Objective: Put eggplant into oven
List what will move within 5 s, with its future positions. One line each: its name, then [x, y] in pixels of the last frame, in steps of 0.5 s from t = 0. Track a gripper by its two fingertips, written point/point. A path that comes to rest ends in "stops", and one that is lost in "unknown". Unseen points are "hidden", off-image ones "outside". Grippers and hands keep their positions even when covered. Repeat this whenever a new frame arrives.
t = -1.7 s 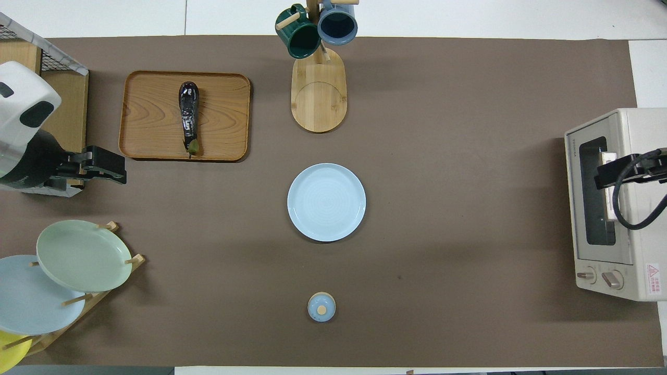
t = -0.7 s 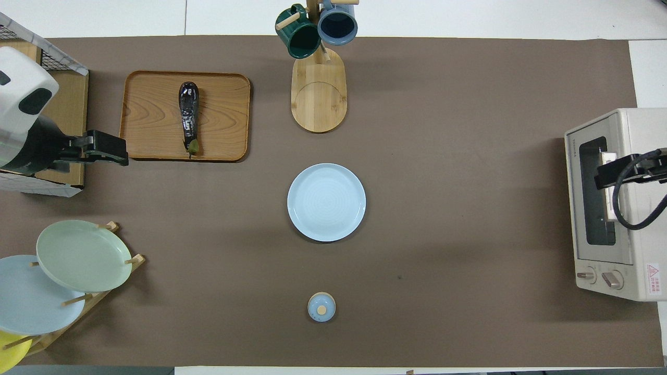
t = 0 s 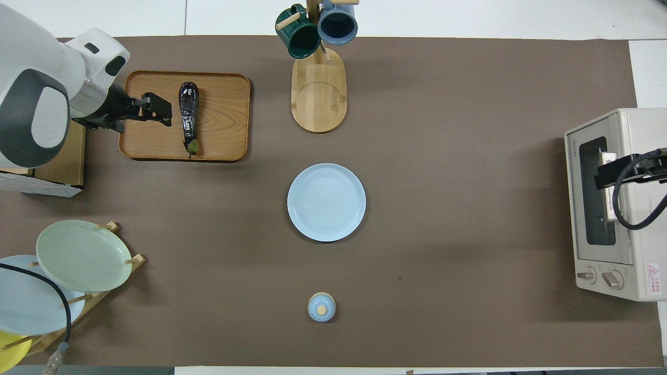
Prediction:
dark purple eggplant: [189, 116] [189, 116] [189, 116] [189, 116] [189, 116] [188, 115] [188, 114] [203, 124] [264, 166] [328, 215] [327, 213]
robot's left gripper: [165, 120]/[122, 126] [178, 105]/[140, 109] [188, 98]/[152, 99] [193, 99]/[158, 97] [205, 107]/[171, 105] [197, 108]/[178, 107] [195, 103]/[179, 103] [210, 114]/[191, 116] [295, 164]/[277, 166] [334, 202]/[318, 203] [333, 201]/[317, 201]

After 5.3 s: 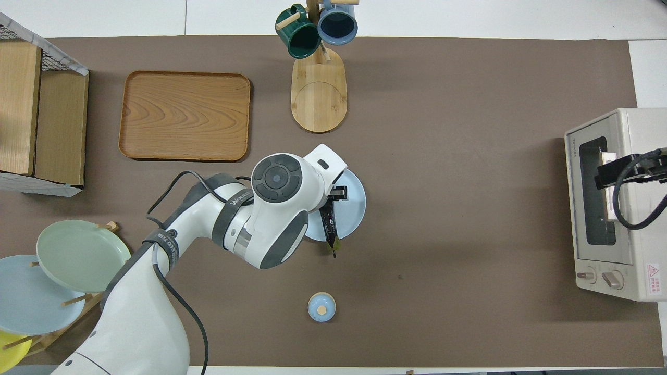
oven door with glass window: [598, 190] [598, 190] [598, 190] [598, 190] [598, 190] [598, 190] [598, 190] [598, 190] [598, 190] [594, 190] [565, 191]
robot's left gripper: [334, 195]/[305, 196] [278, 143]/[237, 152] [171, 133]/[124, 140] [115, 158]/[63, 161] [123, 187]/[70, 189] [124, 179]/[70, 179] [125, 170]/[71, 170] [125, 168]/[70, 169] [122, 168]/[67, 168] [119, 168]/[64, 168] [114, 167]/[59, 168]
robot's right gripper: [660, 176]/[601, 182] [660, 176]/[601, 182] [660, 176]/[601, 182] [659, 172]/[606, 177] [612, 159]/[607, 160] [615, 179]/[614, 179] [619, 190]/[619, 190] [614, 192]/[613, 192] [611, 194]/[611, 194] [591, 189]/[591, 189] [542, 185]/[541, 185]

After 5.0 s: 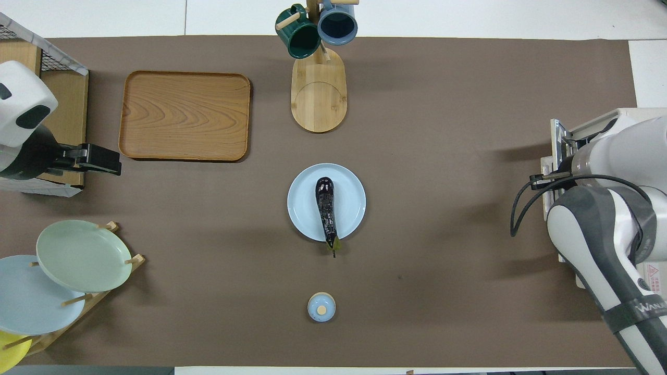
oven door with glass window: [565, 191] [549, 193] [541, 195] stops
robot's right gripper: [542, 185]/[541, 185] [515, 183]/[514, 183] [500, 185]/[500, 185] [480, 181]/[479, 181] [427, 172]/[427, 172] [336, 171]/[322, 171] [288, 198]/[271, 198] [302, 210]/[287, 210] [301, 216]/[286, 216] [301, 219]/[286, 220] [301, 221]/[290, 222]

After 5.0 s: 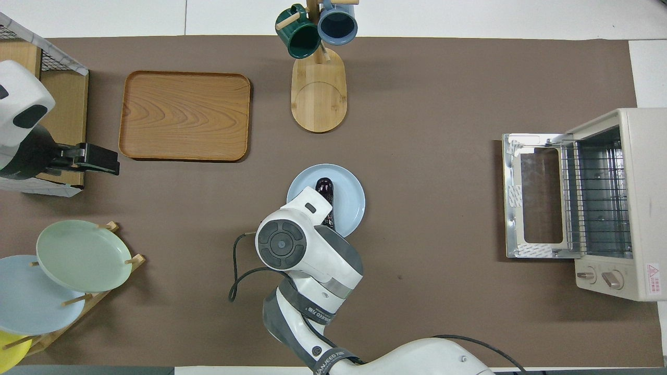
dark purple eggplant: [326, 213] [347, 215] [408, 195] [461, 181] hidden hidden hidden hidden hidden hidden hidden
light blue plate: [325, 202] [346, 216] [409, 201] [464, 191] hidden [592, 193] [594, 193] [595, 194] [590, 194] hidden [602, 201]
robot's right gripper: [301, 221]/[290, 222] [309, 221]/[308, 222] [359, 194]/[358, 194] [476, 186]/[475, 186] [545, 199]/[544, 200] [558, 198]/[557, 199] [558, 202]/[557, 202] [559, 203]/[557, 203] [561, 201]/[551, 203] [524, 186]/[524, 186] [496, 181]/[496, 181]

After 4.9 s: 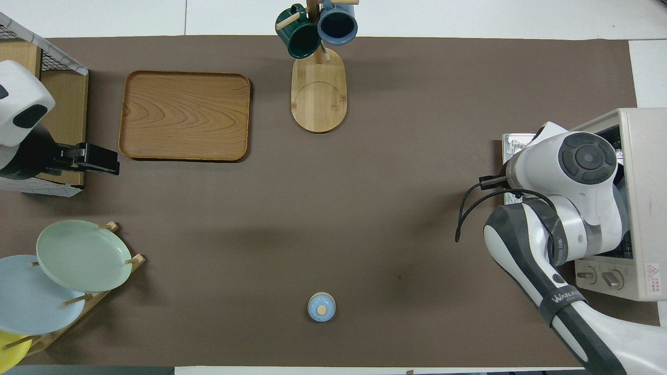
light blue plate: [602, 201] [602, 201] [602, 201] [602, 201] [602, 201] [602, 201] [608, 199] hidden hidden [628, 196] [628, 196]
oven door with glass window: [540, 196] [540, 196] [540, 196] [540, 196] [540, 196] [540, 196] [544, 194] [575, 190] [596, 190] stops
robot's right gripper: [497, 181]/[497, 181] [494, 185]/[494, 185] [496, 187]/[496, 187] [496, 188]/[496, 188] [497, 189]/[496, 189] [498, 191]/[498, 191] [505, 188]/[505, 189] [559, 176]/[558, 176] [605, 170]/[605, 170] [614, 173]/[614, 174] [635, 169]/[621, 171]

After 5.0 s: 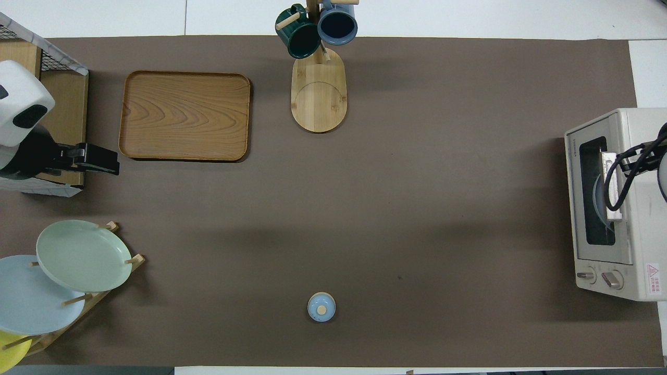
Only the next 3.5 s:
robot's right gripper: [635, 169]/[621, 171] [647, 163]/[599, 172] [647, 161]/[595, 171] [639, 161]/[584, 172] [648, 164]/[592, 173] [649, 162]/[592, 170] [650, 159]/[592, 168] [644, 159]/[587, 167]

